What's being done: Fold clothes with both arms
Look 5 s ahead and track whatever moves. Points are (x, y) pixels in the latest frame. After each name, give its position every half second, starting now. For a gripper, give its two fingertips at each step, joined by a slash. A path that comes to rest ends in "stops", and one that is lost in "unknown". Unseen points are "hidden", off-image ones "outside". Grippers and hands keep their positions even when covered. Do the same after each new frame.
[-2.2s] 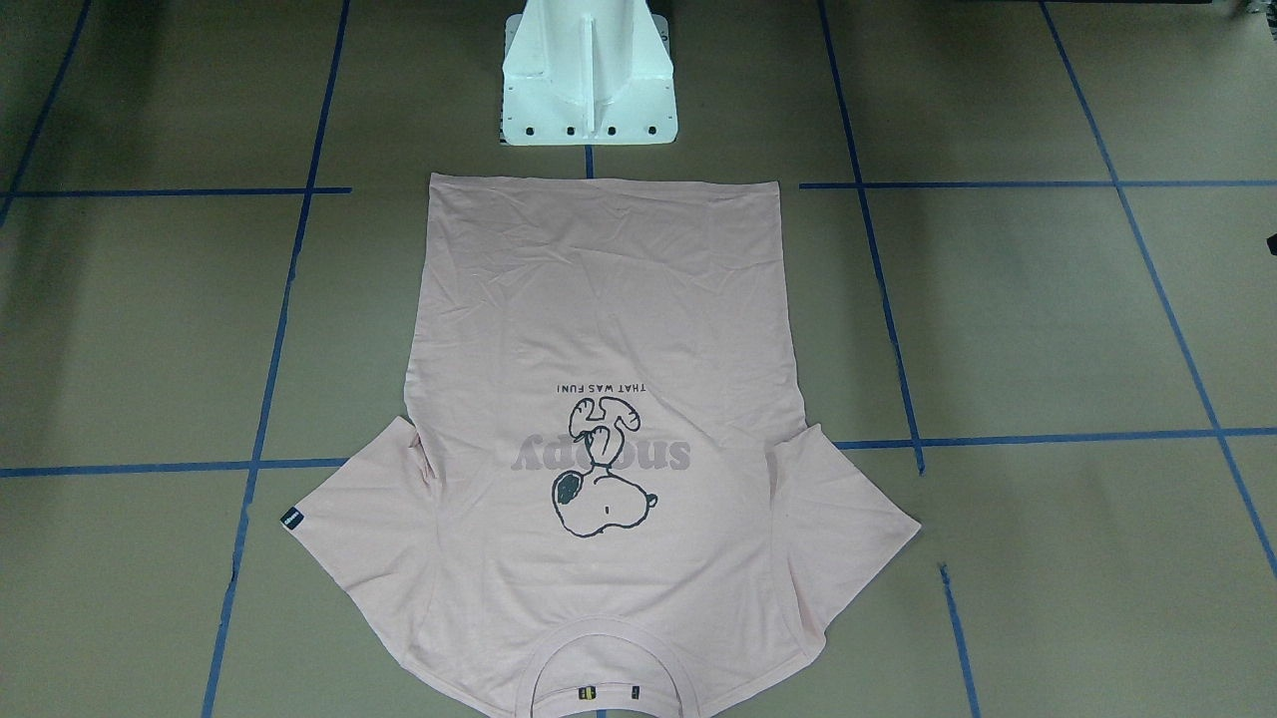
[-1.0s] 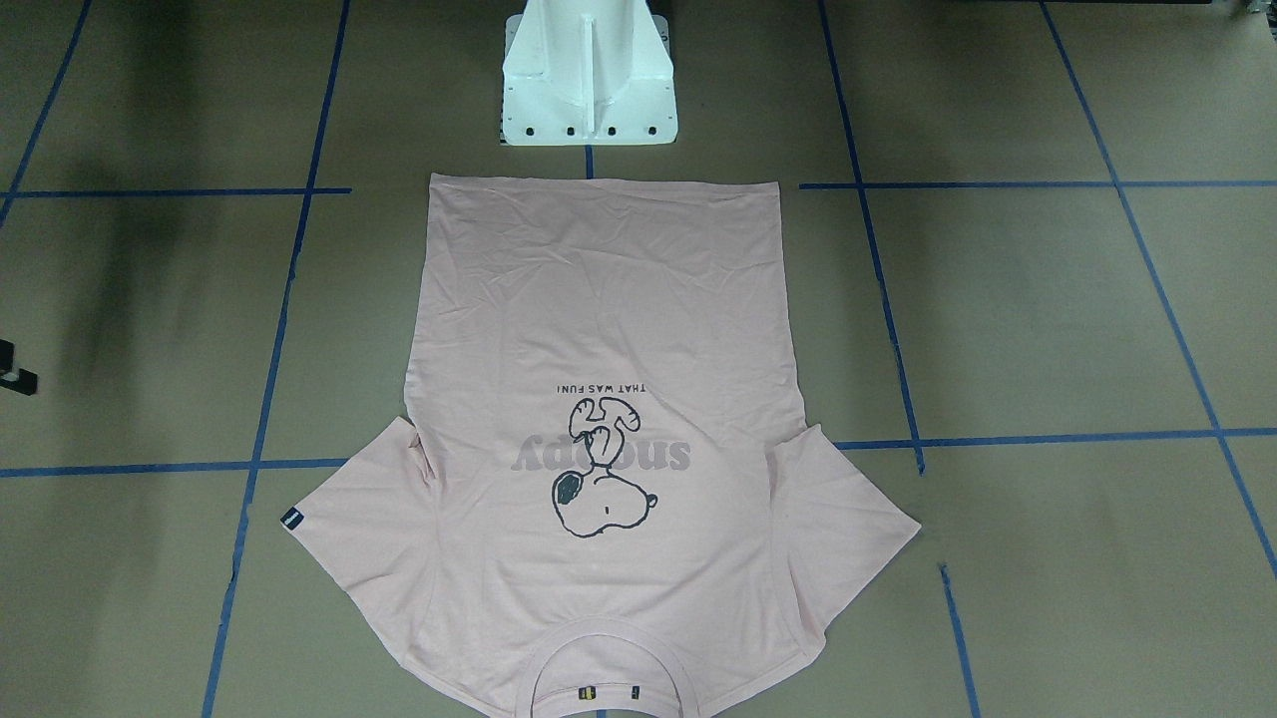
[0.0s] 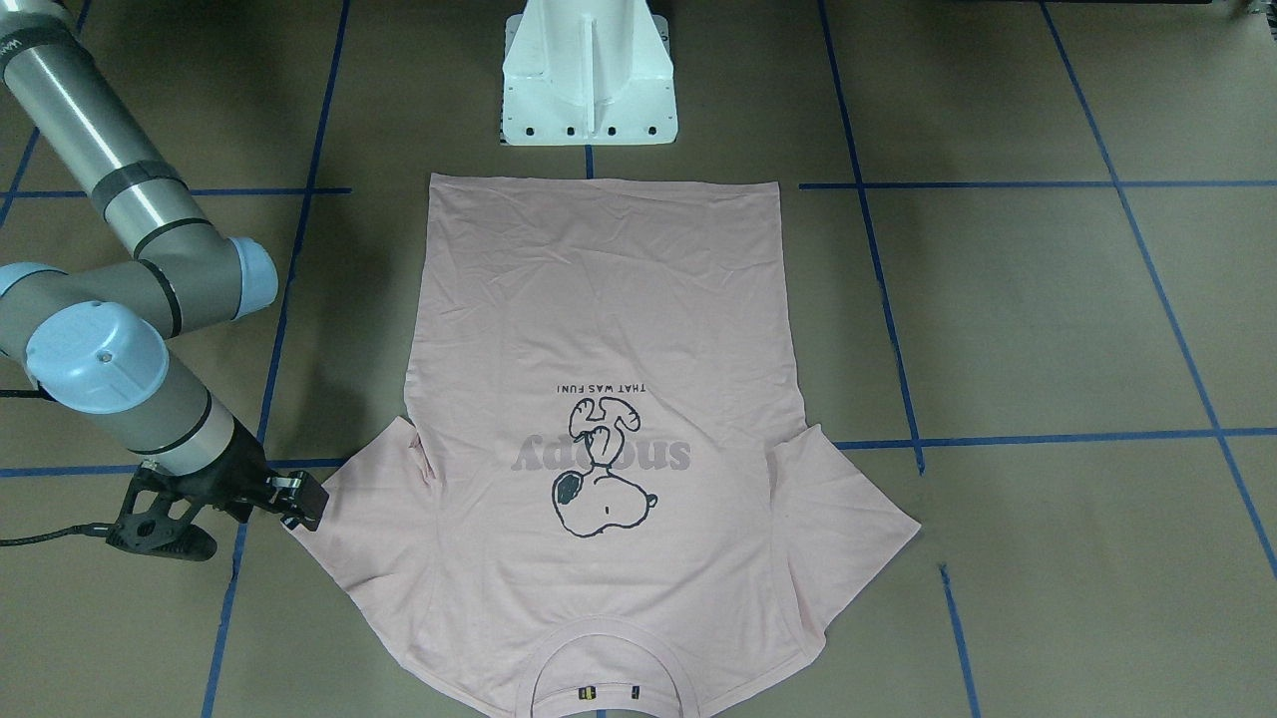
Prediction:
robot's left gripper: outside outside outside outside outside outside (1236, 331)/(1168, 300) (1028, 459)/(955, 450) (957, 519)/(895, 516) (933, 531)/(887, 528) (902, 536)/(897, 535)
robot's right gripper: (314, 527)/(247, 520) (317, 530)/(266, 524) (312, 531)/(284, 528) (323, 536)/(321, 536) (407, 531)/(405, 531) (505, 550)/(498, 549) (582, 529)/(525, 524) (519, 438)/(446, 441) (483, 401)/(411, 407) stops

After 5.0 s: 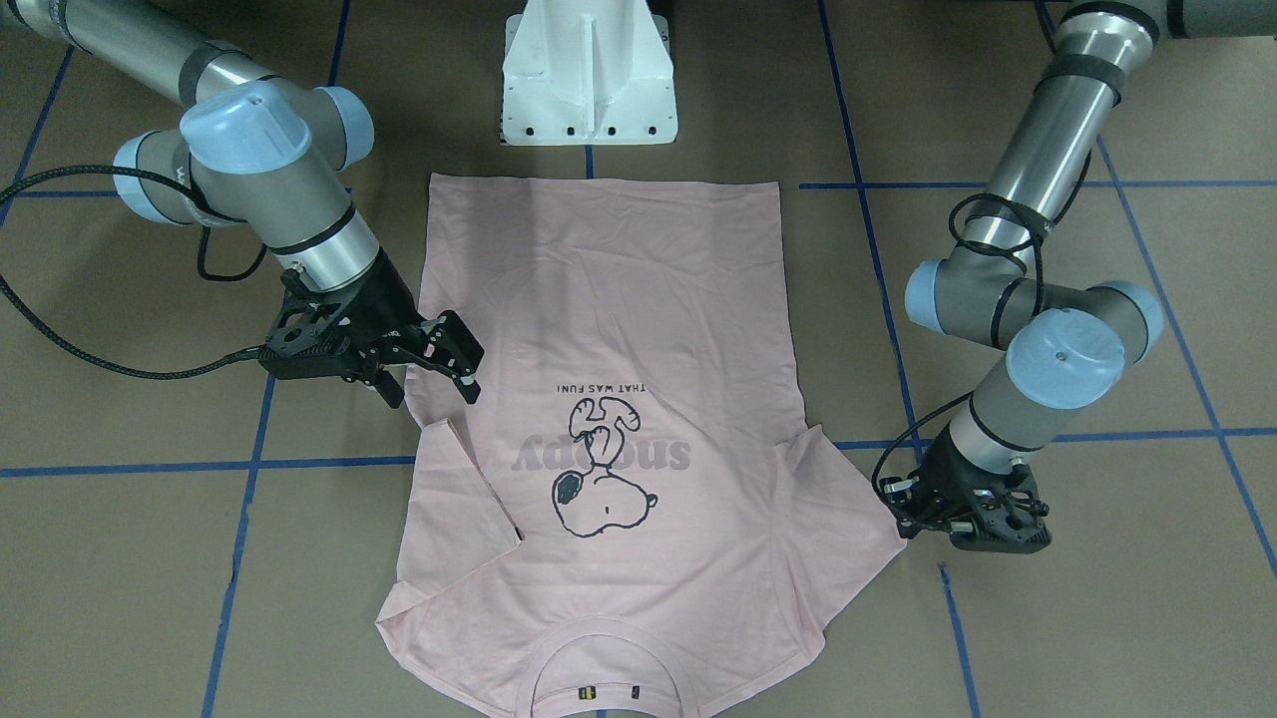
robot's left gripper: (906, 537)/(899, 536) (813, 503)/(812, 503) (760, 541)/(759, 541) (753, 562)/(752, 562) (757, 531)/(705, 531) (779, 411)/(727, 400) (789, 407)/(738, 396) stops
robot's right gripper: (475, 401)/(403, 406) (474, 402)/(403, 407) (474, 404)/(403, 408) (474, 403)/(404, 407) (490, 390)/(422, 393) (521, 282)/(469, 276) (470, 192)/(431, 182) (453, 183)/(417, 173) (452, 187)/(420, 178) (438, 185)/(436, 185) (445, 174)/(445, 174)

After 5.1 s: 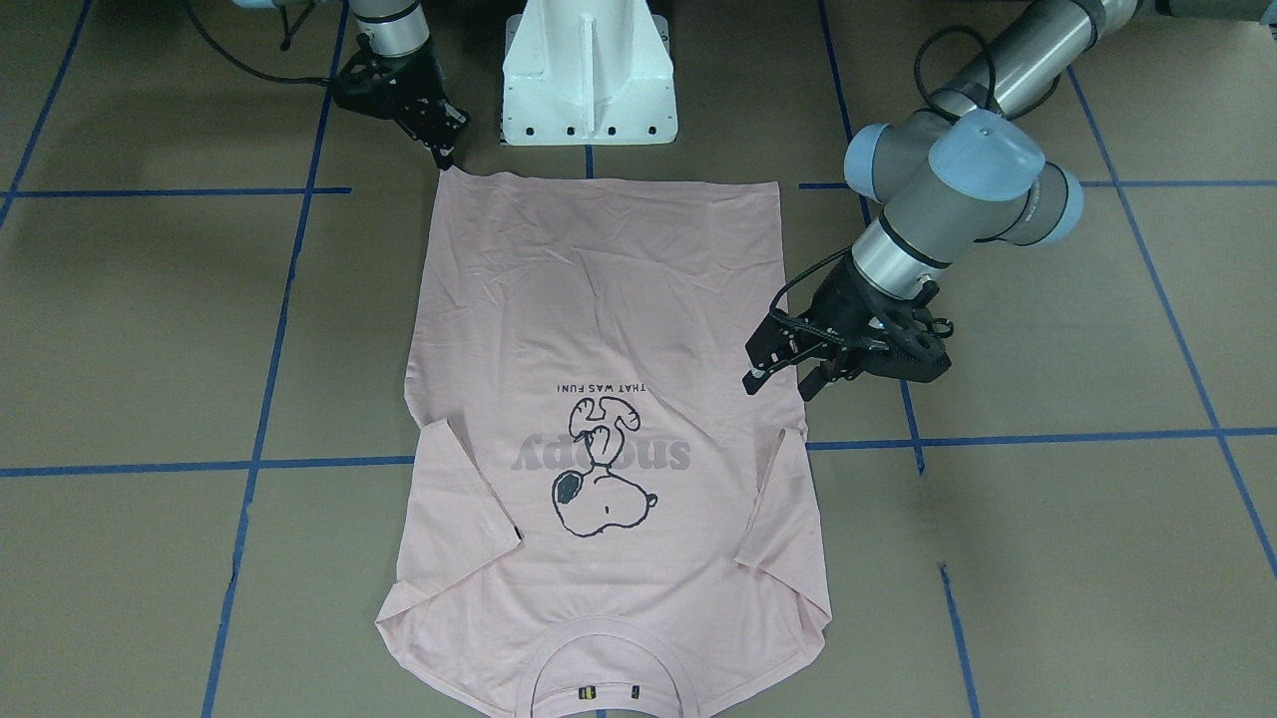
pink Snoopy T-shirt: (607, 451) (607, 451) (607, 446) (607, 445) (607, 445) (604, 433) (597, 395) (592, 366) (603, 413) (613, 452) (614, 458)
robot's left gripper: (799, 396)/(748, 389) (818, 269)/(775, 265) (783, 193)/(743, 197) (782, 182)/(744, 189) (787, 185)/(755, 193) (766, 182)/(766, 182) (735, 134)/(734, 134) (731, 81)/(730, 81) (757, 225)/(757, 225) (826, 331)/(825, 331) (841, 395)/(840, 396)
robot's right gripper: (448, 171)/(447, 171) (451, 168)/(450, 168) (450, 161)/(450, 161) (451, 161)/(450, 161) (449, 166)/(449, 165) (447, 167)/(446, 167) (425, 154)/(425, 154) (368, 118)/(368, 118) (419, 275)/(418, 274) (385, 409)/(384, 409) (408, 519)/(407, 519)

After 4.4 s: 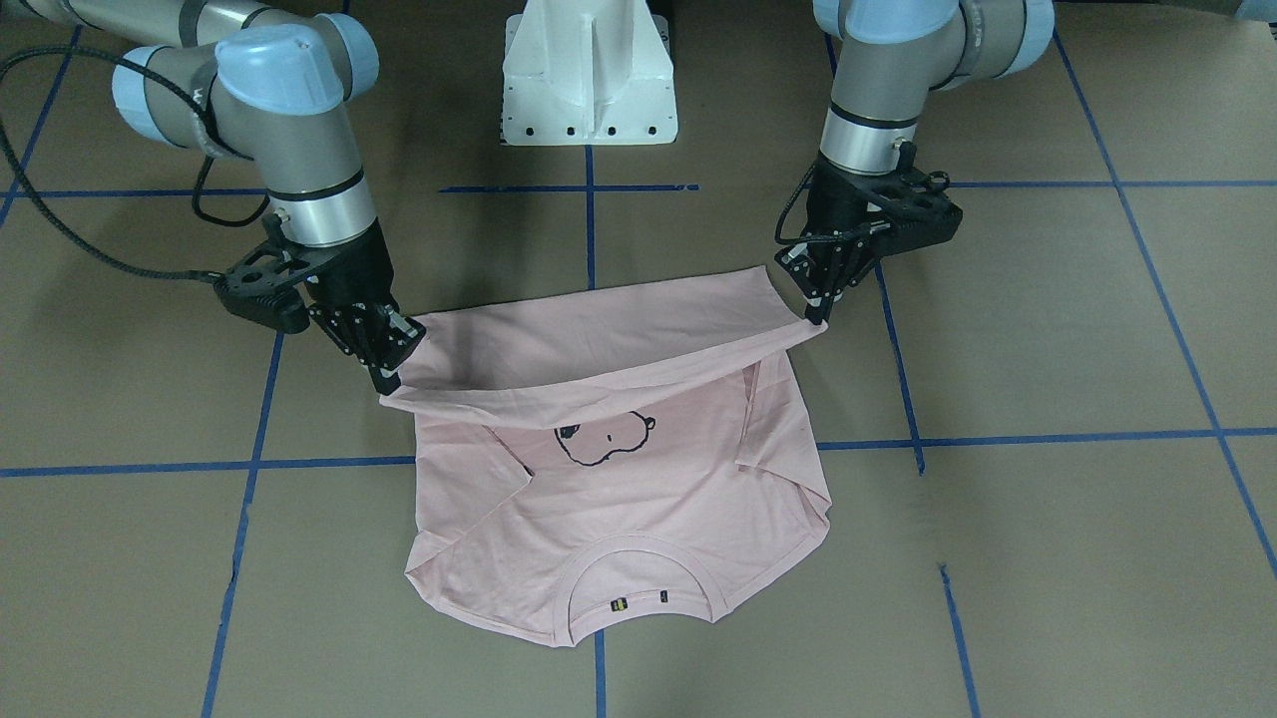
robot's left gripper: (815, 321)/(814, 322) (840, 376)/(840, 377) (844, 482)/(843, 482) (841, 509)/(840, 510) (838, 513)/(837, 514) (854, 511)/(847, 514) (860, 497)/(847, 501) (857, 492)/(843, 497) stops
robot's right gripper: (392, 392)/(392, 391) (403, 499)/(402, 498) (406, 570)/(405, 570) (390, 588)/(389, 588) (393, 591)/(393, 591) (420, 595)/(392, 584) (414, 541)/(343, 516) (414, 413)/(360, 389) (410, 391)/(365, 367) (408, 378)/(391, 369) (405, 364)/(404, 364)

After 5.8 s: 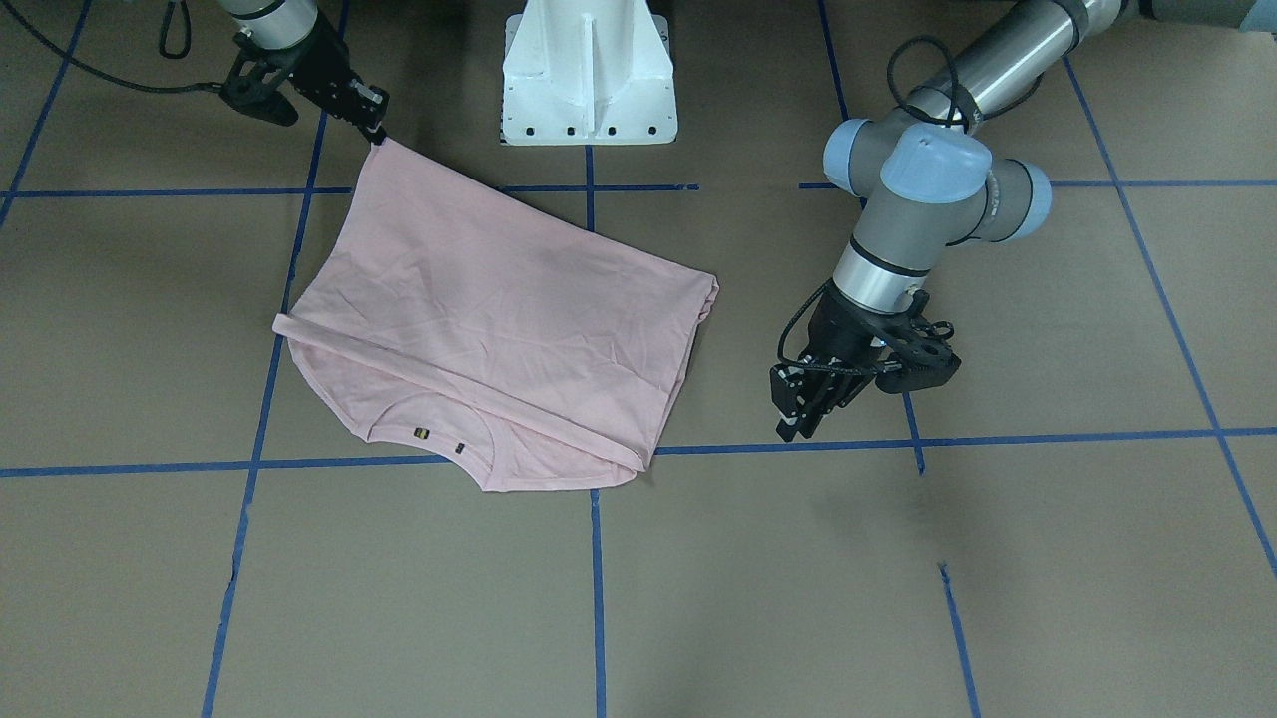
pink Snoopy T-shirt: (499, 329) (483, 292) (469, 257) (469, 257) (469, 257) (469, 257) (469, 257) (469, 257) (498, 269) (545, 323) (597, 391)
robot's left gripper: (800, 439)/(785, 441) (777, 392)/(758, 393) (748, 330)/(728, 330) (723, 278)/(682, 286) (694, 250)/(654, 261) (693, 239)/(655, 251) (686, 242)/(666, 248) (676, 243)/(675, 243) (708, 270)/(707, 271) (754, 405)/(753, 405) (787, 585)/(785, 586)
robot's right gripper: (381, 145)/(380, 145) (381, 91)/(380, 90) (394, 86)/(385, 83) (377, 187)/(335, 173) (360, 226)/(307, 216) (377, 239)/(323, 230) (379, 240)/(325, 230) (378, 241)/(324, 231) (378, 242)/(324, 232) (377, 243)/(323, 233) (394, 252)/(340, 243)

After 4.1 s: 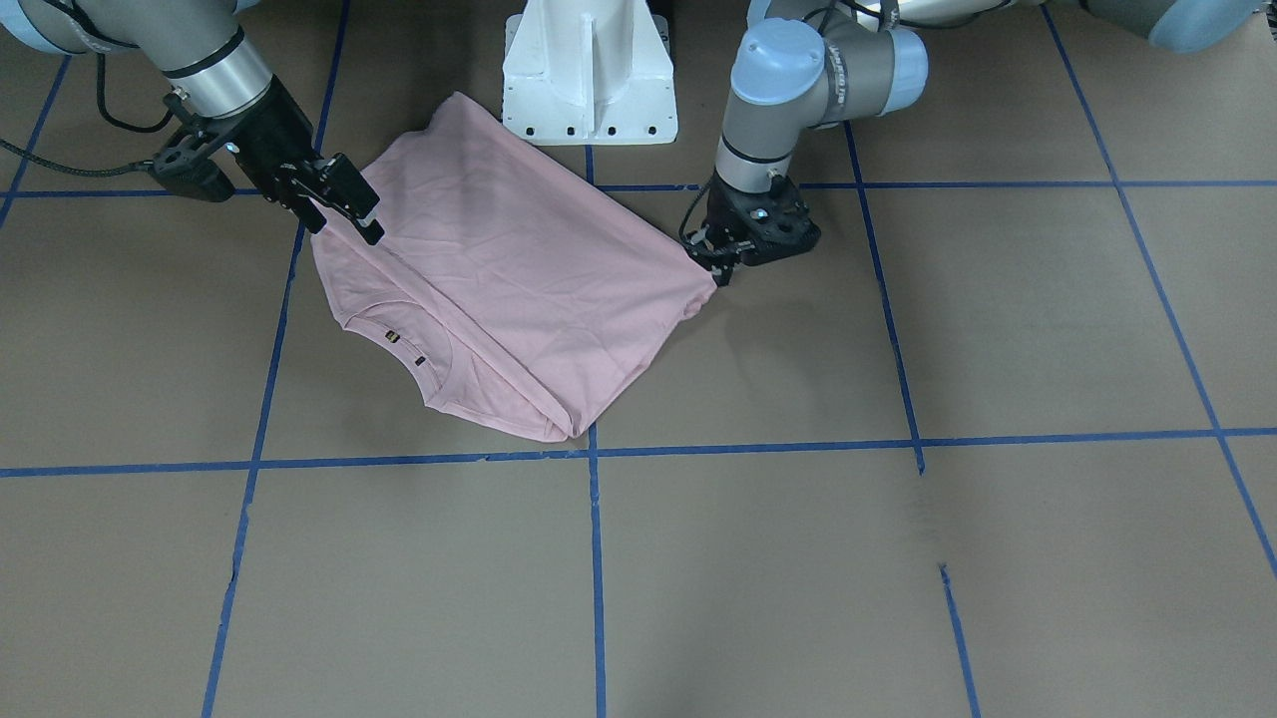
pink Snoopy T-shirt: (507, 273) (558, 341) (610, 409) (620, 423) stops
robot's left gripper: (721, 291)/(721, 291) (756, 462)/(755, 462) (798, 600)/(795, 601) (815, 549)/(782, 554) (813, 538)/(780, 542) (807, 534)/(773, 537) (807, 531)/(773, 535) (806, 525)/(772, 529) (747, 379)/(715, 384) (727, 233)/(694, 243) (734, 218)/(703, 229)
robot's right gripper: (377, 242)/(323, 233) (377, 243)/(323, 234) (411, 252)/(356, 245) (517, 242)/(468, 233) (561, 257)/(519, 245) (550, 274)/(513, 260) (540, 275)/(519, 266) (533, 269)/(530, 269) (521, 255)/(519, 254) stops

